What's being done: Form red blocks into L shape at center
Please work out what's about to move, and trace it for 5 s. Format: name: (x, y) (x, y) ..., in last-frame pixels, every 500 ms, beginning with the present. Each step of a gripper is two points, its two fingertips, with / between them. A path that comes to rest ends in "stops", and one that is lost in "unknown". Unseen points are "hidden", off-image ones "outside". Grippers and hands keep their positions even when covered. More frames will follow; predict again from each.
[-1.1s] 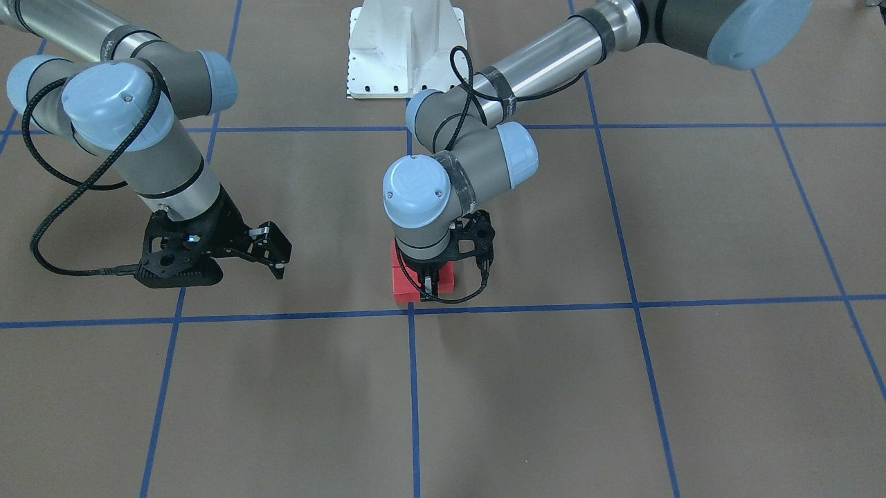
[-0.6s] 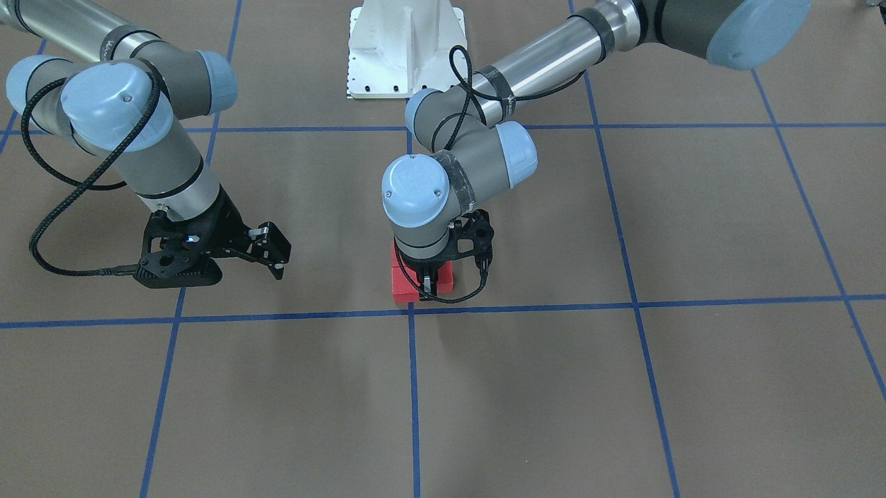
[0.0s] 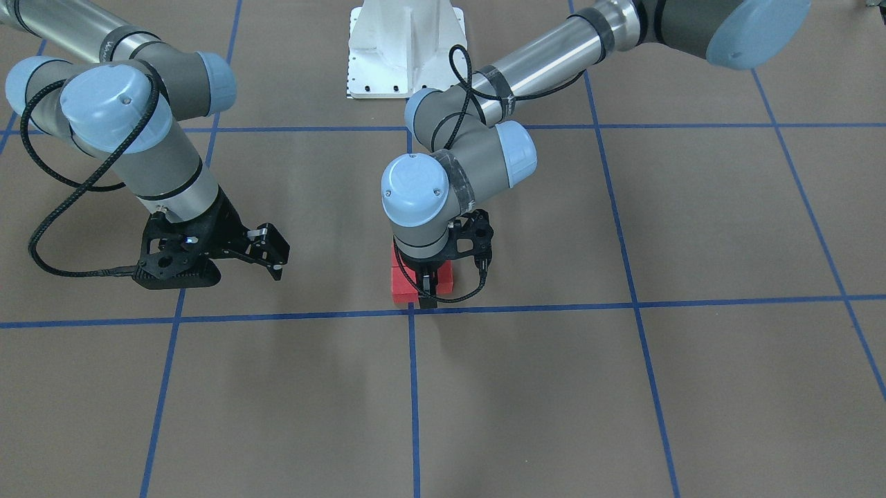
robot's left gripper: (427, 259)/(429, 297) (428, 254)/(429, 300) (445, 247)/(447, 294) (490, 232)/(489, 280) (594, 244)/(570, 288) (706, 264)/(656, 290) (843, 270)/(781, 278) outside outside outside outside
robot's right gripper: (277, 277)/(218, 280) (277, 277)/(218, 280) (277, 278)/(219, 281) (269, 283)/(209, 286) (194, 299)/(128, 305) (33, 307)/outside outside outside outside outside outside

